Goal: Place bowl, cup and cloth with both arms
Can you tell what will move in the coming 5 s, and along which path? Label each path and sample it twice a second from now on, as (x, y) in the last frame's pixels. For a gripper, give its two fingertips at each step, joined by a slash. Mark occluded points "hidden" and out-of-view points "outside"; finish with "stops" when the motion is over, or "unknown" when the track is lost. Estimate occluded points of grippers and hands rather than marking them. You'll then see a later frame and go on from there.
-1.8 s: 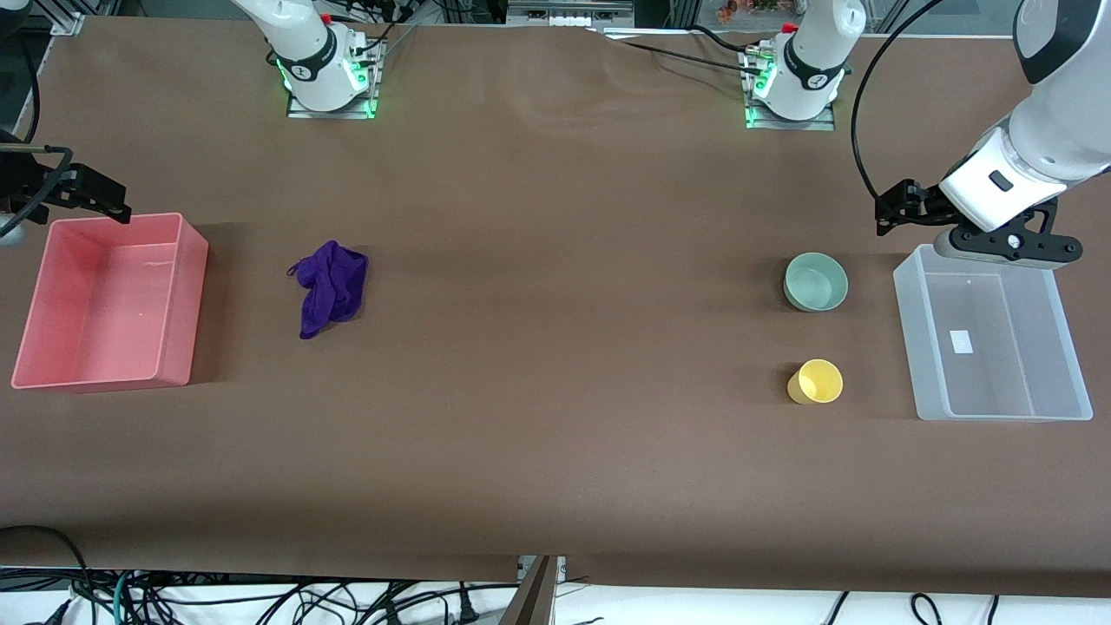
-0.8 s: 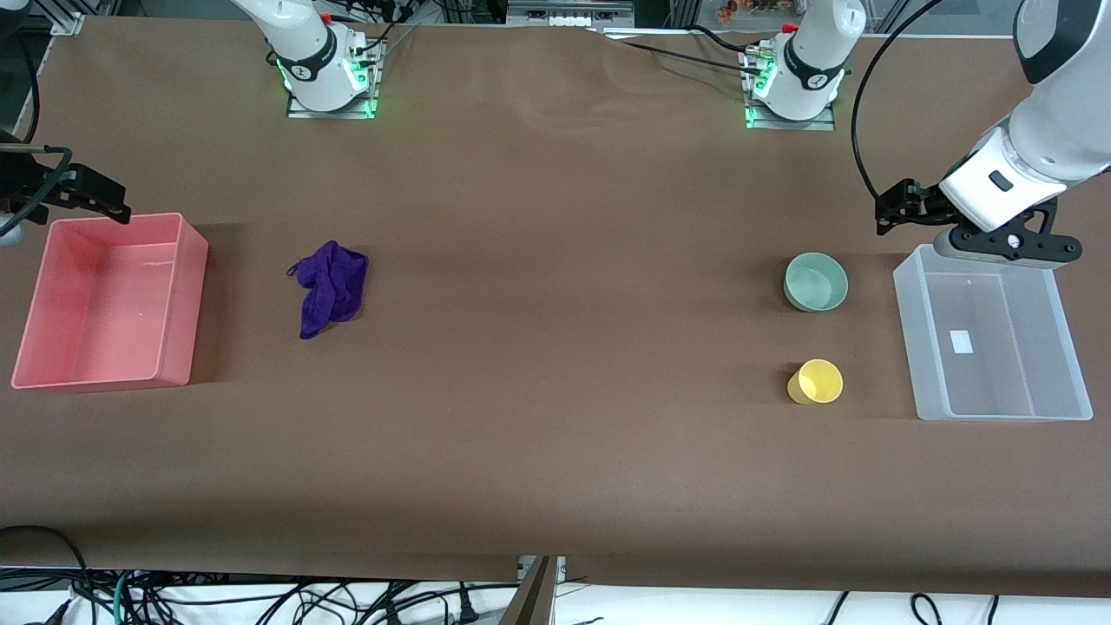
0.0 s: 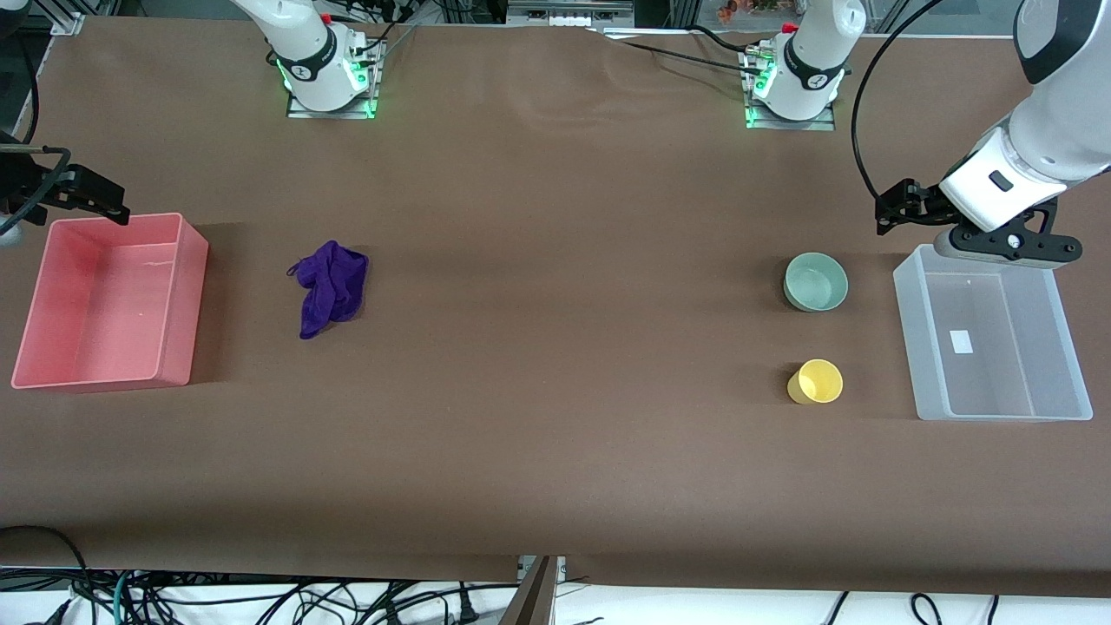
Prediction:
green bowl: (816, 281) (816, 281) (816, 281) (816, 281) (816, 281) (816, 281) (816, 281) (813, 280) (812, 278) (841, 274) (922, 251)
robot's left gripper: (882, 228)/(949, 236) (882, 228)/(949, 236) (882, 228)/(949, 236) (883, 227)/(949, 235) (846, 218)/(907, 228) (813, 252)/(866, 265) (811, 280)/(855, 301) (818, 289)/(848, 307) (827, 298)/(829, 299) (864, 292)/(866, 293) (954, 271)/(955, 272)
robot's right gripper: (46, 218)/(123, 217) (46, 218)/(122, 218) (45, 218)/(122, 218) (44, 218)/(121, 218) (46, 219)/(123, 219) (106, 263)/(174, 260) (187, 296)/(244, 291) (250, 286)/(297, 288) (289, 273)/(334, 276) (300, 275)/(343, 277) (327, 275)/(340, 276)

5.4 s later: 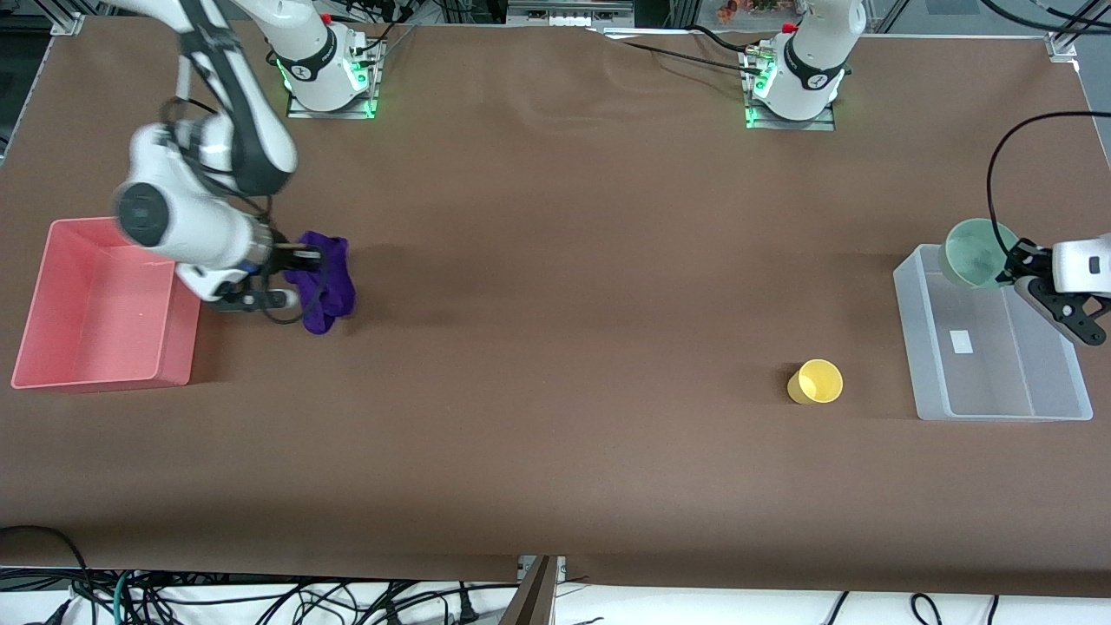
purple cloth: (321, 281) (175, 249) (103, 248) (112, 261) (133, 273) (141, 284) stops
green bowl: (981, 254) (981, 286) (965, 302) (959, 308) (960, 309) (960, 309) hidden hidden hidden (960, 309) (960, 309)
yellow cup: (816, 382) (816, 382) (816, 382) (816, 382) (816, 382) (816, 382) (815, 382) (815, 381) (878, 339) (956, 286) (986, 282)
robot's left gripper: (1002, 277)/(1003, 279) (1004, 311)/(1005, 312) (988, 322)/(989, 323) (981, 314)/(998, 334) (995, 309)/(1031, 351) (880, 339)/(927, 368) (829, 379)/(875, 390) (827, 380)/(844, 382) (840, 371)/(841, 371) (968, 289)/(970, 290) (1008, 294)/(1010, 295)
robot's right gripper: (305, 266)/(309, 266) (152, 232)/(157, 232) (68, 232)/(73, 231) (91, 245)/(95, 245) (114, 261)/(118, 260) (128, 276)/(145, 273) (43, 259)/(96, 250) (25, 246)/(85, 231) (106, 225)/(173, 217) (55, 215)/(128, 212) (40, 206)/(115, 200)

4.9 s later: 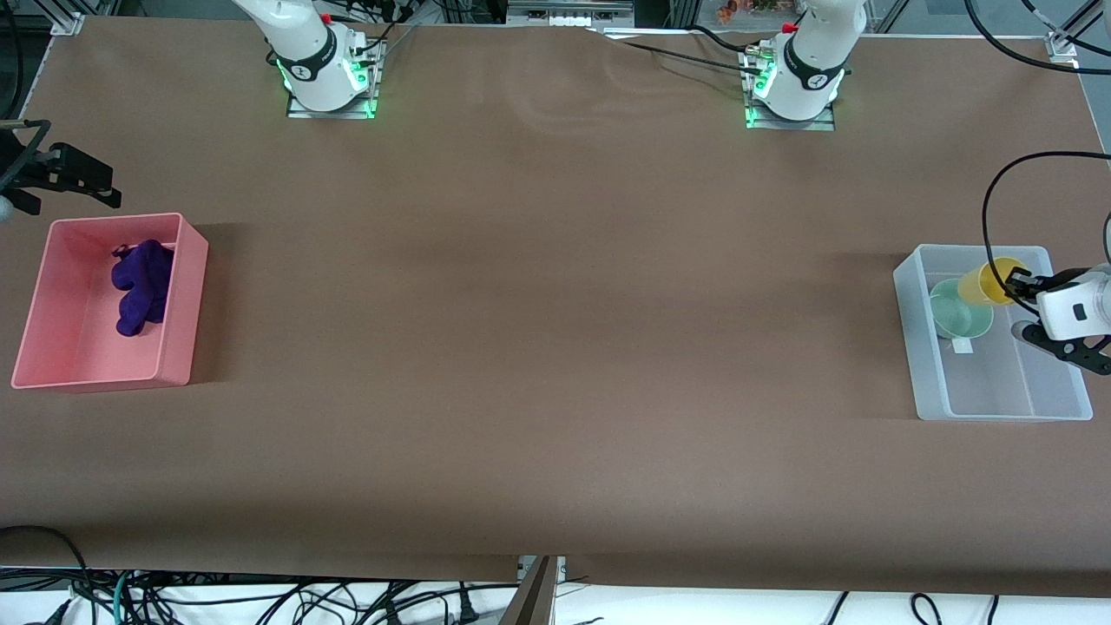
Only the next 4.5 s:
yellow cup: (991, 281) (965, 286) (963, 286) stops
robot's left gripper: (1011, 290)/(1013, 291) (985, 293)/(987, 294) (982, 294)/(984, 295) (981, 286)/(1008, 303) (983, 257)/(1034, 284) (928, 244)/(989, 265) (904, 244)/(967, 255) (888, 244)/(952, 247) (880, 236)/(944, 240) (881, 236)/(946, 240)

